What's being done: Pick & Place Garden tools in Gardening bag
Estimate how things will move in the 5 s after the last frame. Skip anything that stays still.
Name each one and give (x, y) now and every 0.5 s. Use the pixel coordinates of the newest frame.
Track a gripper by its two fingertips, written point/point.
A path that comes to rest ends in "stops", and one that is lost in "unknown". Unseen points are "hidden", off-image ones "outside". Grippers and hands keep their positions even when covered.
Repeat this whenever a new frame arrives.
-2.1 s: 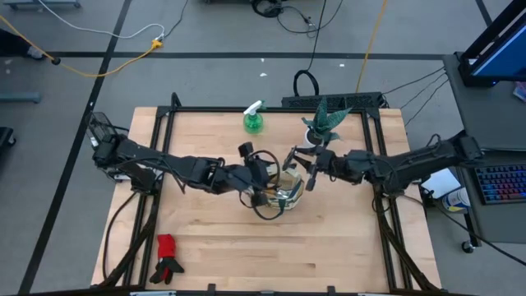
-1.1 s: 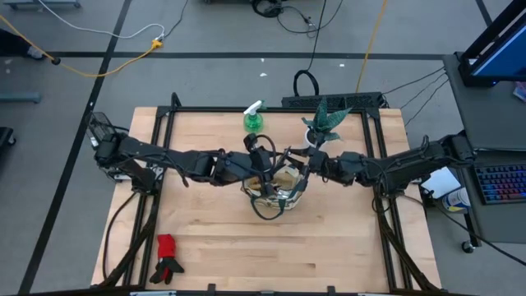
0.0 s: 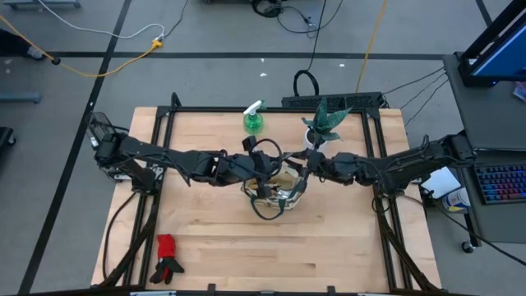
robot's left gripper: (279, 156)/(281, 161) (278, 156)/(279, 163) (278, 161)/(279, 165) (270, 168)/(271, 172) (264, 174)/(264, 178) (264, 174)/(264, 179) (263, 174)/(262, 178) (266, 177)/(265, 181) (269, 170)/(268, 179) stops
robot's right gripper: (282, 160)/(283, 157) (283, 167)/(284, 163) (283, 171)/(284, 165) (284, 179)/(286, 168) (286, 188)/(287, 176) (288, 197)/(289, 186) (289, 197)/(290, 186) (289, 197)/(290, 186) (289, 197)/(290, 187) (290, 198)/(291, 187) (293, 199)/(295, 189)

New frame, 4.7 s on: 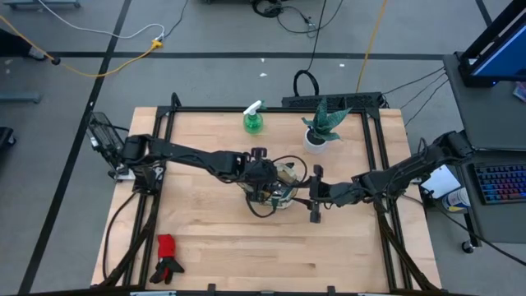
robot's left gripper: (270, 171)/(269, 178) (269, 165)/(269, 173) (265, 153)/(267, 161) (258, 128)/(262, 135) (252, 113)/(255, 120) (255, 102)/(258, 108) (254, 100)/(256, 105) (253, 100)/(256, 105) (254, 106)/(256, 111) (256, 106)/(257, 110) (260, 101)/(262, 105)

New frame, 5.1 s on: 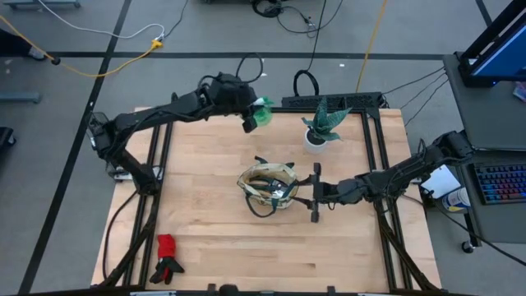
green spray bottle: (261, 112) (266, 130) (271, 148) (274, 160) (279, 160) (282, 161) (283, 162) (284, 163) (284, 166) stops
robot's left gripper: (261, 101)/(262, 105) (265, 114)/(265, 117) (269, 141)/(269, 144) (270, 154)/(270, 157) (274, 153)/(273, 156) (279, 153)/(279, 157) (280, 152)/(279, 157) (280, 152)/(279, 157) (274, 155)/(274, 160) (265, 162)/(265, 167) (252, 169)/(253, 173)
robot's right gripper: (289, 197)/(290, 186) (287, 187)/(289, 176) (284, 166)/(286, 155) (283, 158)/(285, 148) (283, 161)/(284, 150) (283, 159)/(284, 151) (283, 156)/(283, 154) stops

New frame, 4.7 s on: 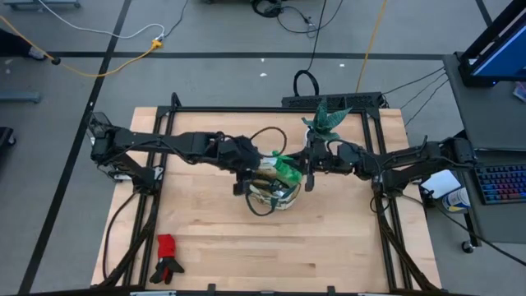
beige gardening bag with green handles: (270, 186) (270, 186) (270, 186) (270, 186) (270, 187) (271, 187) (277, 190) (280, 190) (280, 192) (281, 194) (282, 198)
green spray bottle: (284, 169) (283, 169) (281, 170) (277, 174) (275, 175) (274, 178) (278, 185) (281, 186) (280, 188) (281, 192) (282, 198)
robot's left gripper: (258, 168)/(259, 173) (248, 165)/(249, 170) (237, 145)/(239, 150) (233, 137)/(235, 142) stops
robot's right gripper: (283, 159)/(283, 158) (282, 160)/(283, 159) (280, 162)/(280, 160) (274, 163)/(275, 162) (272, 158)/(272, 157) (268, 169)/(269, 168) (272, 177)/(273, 176) (273, 182)/(274, 180) (270, 183)/(271, 182) (271, 192)/(271, 190) (271, 198)/(271, 196)

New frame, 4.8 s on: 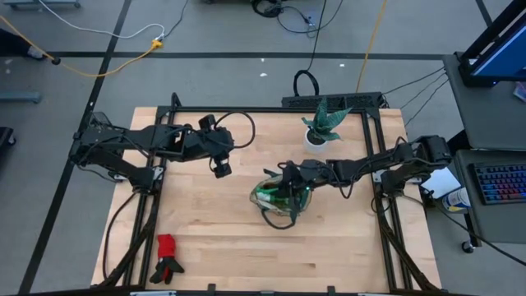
beige gardening bag with green handles: (281, 197) (282, 201) (283, 202) (283, 202) (283, 201) (286, 198) (288, 196) (287, 194) (287, 191) stops
green spray bottle: (281, 197) (282, 201) (283, 202) (283, 202) (284, 201) (286, 199) (288, 198) (288, 196) (288, 192) (288, 189) (289, 187)
robot's left gripper: (234, 141)/(236, 146) (255, 153)/(255, 158) (273, 178)/(272, 182) (273, 181)/(273, 185) (274, 180)/(274, 184) (275, 170)/(275, 170) (275, 165)/(275, 165) (276, 166)/(276, 167) stops
robot's right gripper: (270, 194)/(270, 192) (272, 198)/(272, 196) (273, 201)/(273, 199) (273, 199)/(273, 197) (273, 199)/(273, 197) (274, 199)/(274, 197) (278, 200)/(278, 198) (276, 200)/(275, 196) (274, 188)/(275, 182) (278, 186)/(279, 184) (280, 183)/(281, 176)

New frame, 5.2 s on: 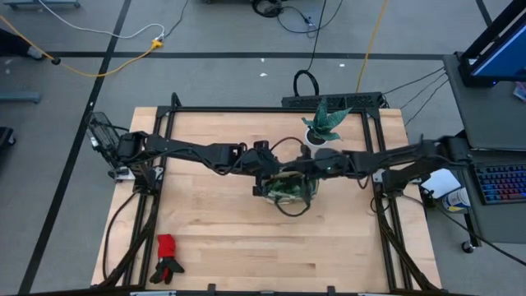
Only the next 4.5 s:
green spray bottle: (289, 186) (290, 185) (291, 185) (292, 184) (292, 183) (293, 183) (293, 182) (289, 175) stops
robot's left gripper: (275, 170)/(275, 170) (276, 170)/(276, 170) (279, 169)/(279, 169) (279, 169)/(279, 169) (279, 169)/(279, 169) (279, 168)/(279, 169) (278, 169)/(278, 169) (271, 157)/(271, 164) (262, 165)/(263, 175) (245, 185)/(246, 195)
robot's right gripper: (281, 178)/(282, 170) (280, 186)/(280, 185) (276, 186)/(276, 186) (279, 179)/(279, 179) (282, 173)/(282, 173) (283, 177)/(283, 177) (283, 174)/(283, 173) stops

